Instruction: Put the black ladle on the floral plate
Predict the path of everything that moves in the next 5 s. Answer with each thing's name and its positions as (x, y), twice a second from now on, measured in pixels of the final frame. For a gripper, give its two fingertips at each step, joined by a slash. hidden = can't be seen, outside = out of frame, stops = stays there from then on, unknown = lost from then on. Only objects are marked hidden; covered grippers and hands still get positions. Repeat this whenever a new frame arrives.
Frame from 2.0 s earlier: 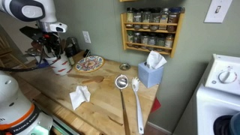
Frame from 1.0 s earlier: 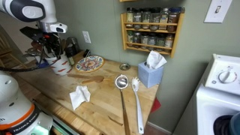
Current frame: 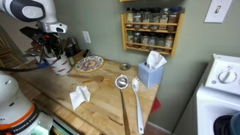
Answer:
black ladle: (62, 57) (62, 57) (62, 57) (62, 57) (62, 57) (62, 57) (62, 57) (62, 55) (57, 46) (57, 41) (62, 40)
gripper: (59, 59)/(51, 54) (59, 59)/(51, 54) (61, 53)/(52, 48) (62, 49)/(53, 43) (67, 52)/(58, 45) (64, 53)/(56, 47) (60, 51)/(58, 49) (55, 44)/(54, 44) (49, 32)/(48, 32) (37, 19)/(35, 18) (43, 25)/(42, 24)

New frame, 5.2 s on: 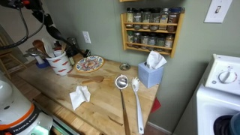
black ladle: (64, 40) (86, 49) (92, 56) (92, 57) (93, 61) (95, 63) (97, 63) (99, 62) (101, 62) (101, 65) (101, 66)
gripper: (54, 31)/(53, 30) (75, 42)/(75, 42) (80, 48)/(80, 48) (81, 49)/(81, 49) (83, 53)/(83, 53) (86, 56)/(87, 56) (90, 56)/(90, 56) (92, 54)/(92, 55) (93, 54)/(92, 54) (93, 54)/(91, 55) (93, 52)/(89, 52)

